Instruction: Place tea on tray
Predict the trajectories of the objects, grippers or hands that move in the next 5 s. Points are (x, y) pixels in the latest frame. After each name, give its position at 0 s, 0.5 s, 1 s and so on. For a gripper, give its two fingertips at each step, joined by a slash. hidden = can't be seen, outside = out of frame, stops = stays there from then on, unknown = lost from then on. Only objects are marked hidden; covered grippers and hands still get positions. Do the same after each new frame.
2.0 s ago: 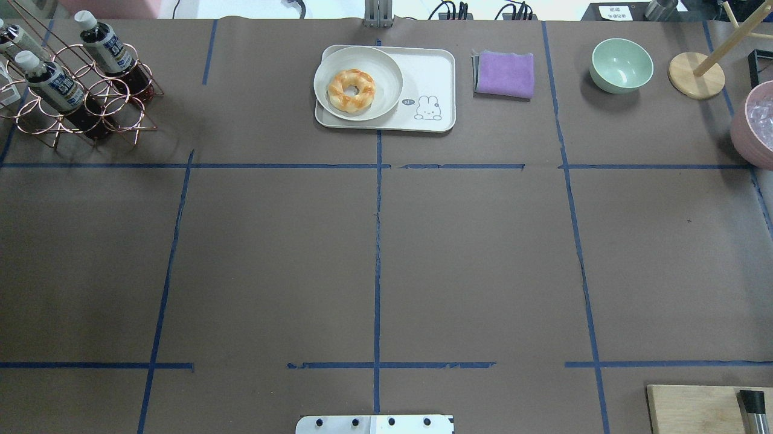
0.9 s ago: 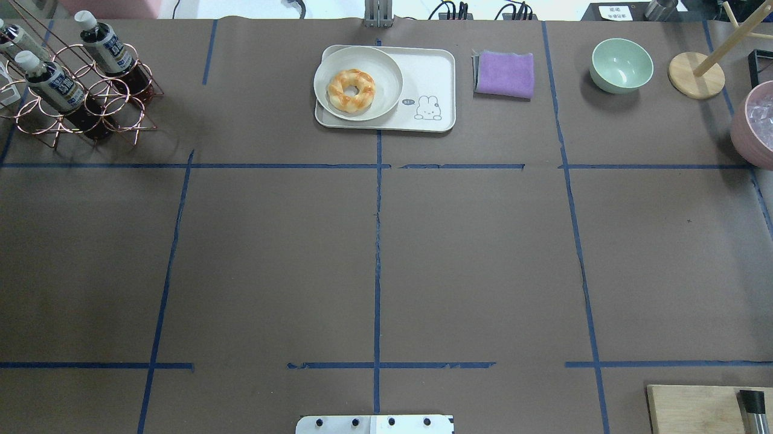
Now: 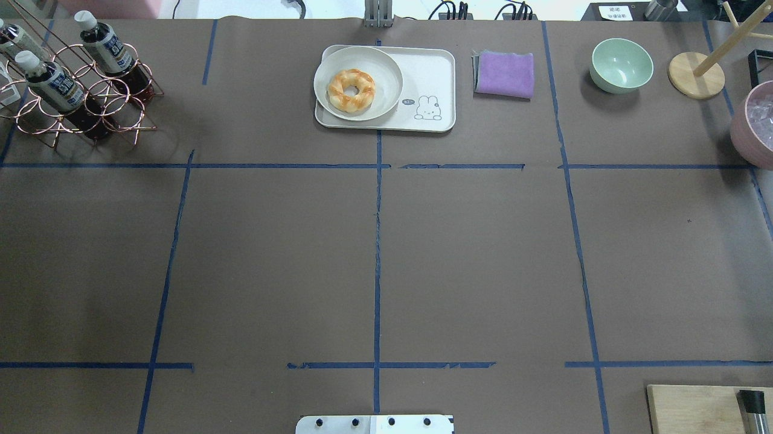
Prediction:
dark tea bottle with white cap: (66, 98) (66, 98) (66, 98) (66, 98) (66, 98) (66, 98) (66, 98) (66, 98) (66, 97) (62, 93) (53, 84)
robot's left gripper: outside outside outside outside/(13, 59) outside/(40, 56) outside/(44, 62) (15, 61)/(54, 64) (19, 61)/(55, 64) (31, 60)/(50, 62) (26, 55)/(44, 57) (2, 40)/(20, 41)

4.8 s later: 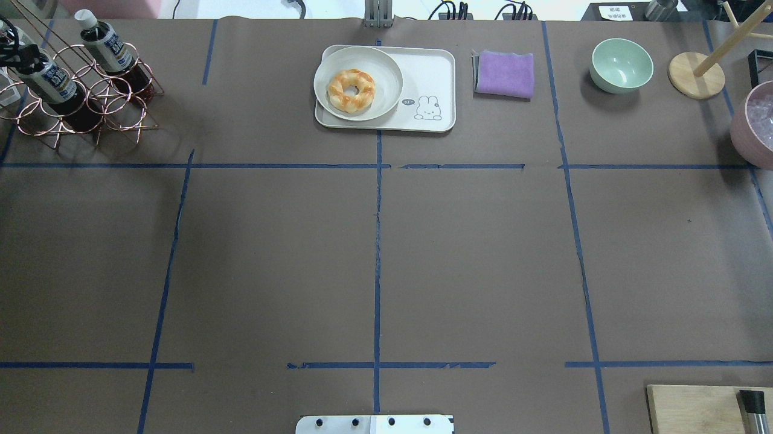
dark tea bottle with white cap: (59, 89) (40, 73) (22, 72) (6, 77) (52, 105) (183, 148) (292, 186) (350, 202) (372, 201) stops
robot's left gripper: (9, 45)/(28, 46) outside/(12, 28) outside outside outside/(1, 37) (145, 89)/(167, 89) (279, 152)/(300, 153) (335, 158)/(355, 159) (356, 157)/(376, 158) stops

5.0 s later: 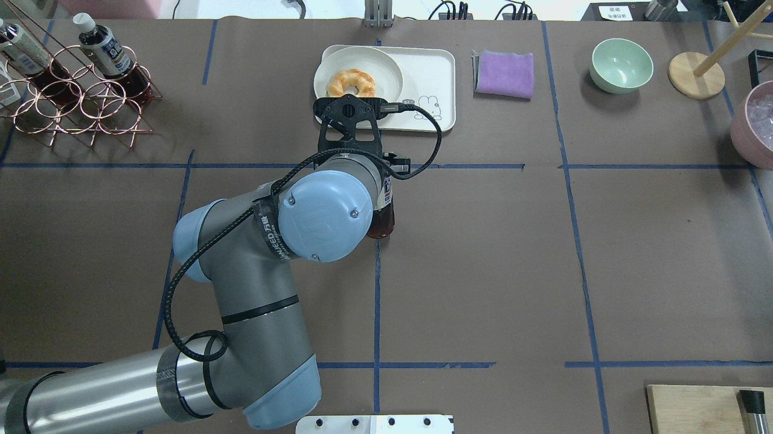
robot's left gripper: (360, 158)/(379, 158) (360, 158)/(379, 158) (349, 159)/(387, 160) (337, 151)/(393, 151) (277, 132)/(333, 131) (179, 104)/(236, 103) (54, 96)/(115, 108) outside outside outside outside
robot's right gripper: outside outside outside outside outside (708, 77)/(755, 84) (573, 83)/(624, 90) (457, 108)/(514, 117) (368, 155)/(427, 164) (324, 167)/(382, 174) (337, 168)/(392, 171)

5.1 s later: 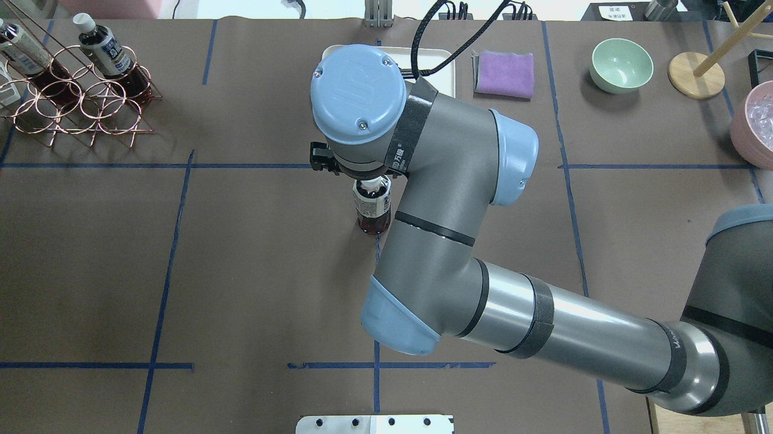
dark tea bottle with white cap: (373, 203) (373, 203) (374, 202) (381, 182) (405, 125) (417, 100) (429, 76) (438, 55) (437, 58) stops
robot's right gripper: (340, 168)/(394, 171) (355, 173)/(398, 174) (365, 173)/(390, 174) (372, 154)/(391, 155) (400, 92)/(420, 93) (438, 38)/(456, 38) (440, 14)/(457, 14) (438, 21)/(455, 21) (439, 25)/(457, 25) (428, 20)/(470, 20) (461, 8)/(512, 11)

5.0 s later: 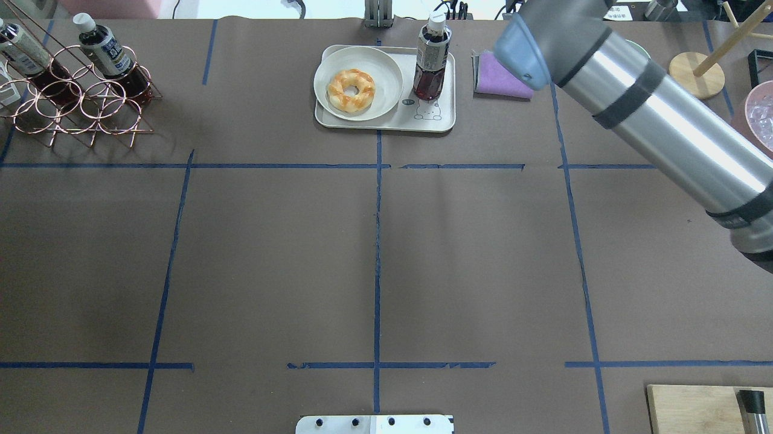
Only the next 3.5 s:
robot's right gripper: (456, 6)/(506, 9) (584, 49)/(642, 44) (760, 125)/outside outside outside outside stops

